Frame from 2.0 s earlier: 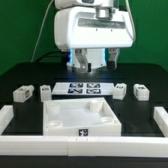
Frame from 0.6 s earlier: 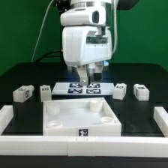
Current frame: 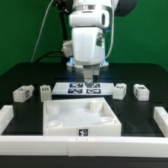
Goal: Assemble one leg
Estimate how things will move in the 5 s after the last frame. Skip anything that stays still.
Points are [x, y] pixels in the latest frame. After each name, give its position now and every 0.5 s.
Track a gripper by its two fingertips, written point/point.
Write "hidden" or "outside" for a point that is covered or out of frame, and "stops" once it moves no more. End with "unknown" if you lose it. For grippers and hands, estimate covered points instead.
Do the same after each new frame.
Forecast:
white square tabletop: [80, 117] [80, 117] [80, 117] [80, 117] [80, 117] [81, 117] [81, 117] [102, 117] [111, 119] [120, 121] [126, 122]
gripper: [89, 85]/[94, 82] [96, 89]/[94, 85] [94, 92]/[91, 87] [83, 103]/[79, 96] [76, 110]/[73, 102] [75, 108]/[74, 105] [74, 107]/[74, 106] [94, 106]/[93, 105] [104, 107]/[104, 106] [115, 111]/[114, 110] [120, 111]/[119, 110]

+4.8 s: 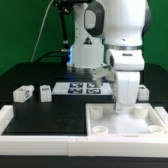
gripper: [117, 111]/[117, 110] [121, 111]/[120, 110] [122, 114]/[119, 108] [122, 116]/[118, 106] [127, 94]/[124, 87] [128, 85]/[127, 79] [124, 84]/[138, 81] [126, 84]/[148, 82] [131, 84]/[154, 83] [138, 87]/[160, 85] [134, 86]/[156, 85]

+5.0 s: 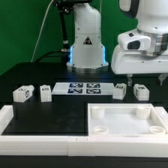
white table leg with tags: [141, 92] [141, 92] [141, 92] [141, 92] [141, 92] [140, 92] [140, 82] [141, 74] [143, 72] [146, 72] [149, 72]
gripper: [134, 86]/[156, 85] [131, 84]/[152, 83] [132, 85]/[153, 85] [131, 90]/[151, 90] [133, 90]/[149, 90] [136, 90]/[145, 90] [136, 86]/[145, 85] [136, 68]/[146, 68] [138, 70]/[148, 69] [142, 68]/[152, 67] [144, 68]/[155, 66]

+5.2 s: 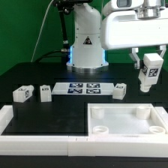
white table leg with tags: [150, 71] [150, 74] [154, 80] [156, 86] [156, 92] [158, 99] [160, 105] [160, 108] [159, 111] [159, 114] [159, 114]
gripper: [143, 67]/[155, 66] [142, 70]/[154, 69] [148, 77]/[162, 76] [145, 80]/[160, 79] [146, 87]/[160, 86] [149, 98]/[162, 97] [152, 100]/[165, 98] [153, 103]/[166, 101] [151, 108]/[164, 107] [151, 110]/[164, 108] [143, 110]/outside

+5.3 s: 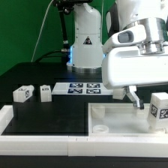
gripper: [143, 110]/outside [146, 96]/outside [149, 97]/outside [148, 100]/outside [144, 105]/outside [142, 107]/outside [146, 109]/outside [151, 108]/[166, 106] [152, 107]/[166, 109] [154, 106]/[166, 110] [148, 105]/outside

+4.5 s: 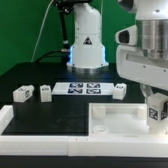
gripper: [154, 106]/[166, 110] [148, 105]/outside [147, 109]/outside [147, 112]/outside [155, 110]/outside [151, 108]/[166, 110] [153, 107]/[164, 112] [152, 106]/[166, 114] [145, 106]/outside [142, 111]/outside [149, 111]/outside

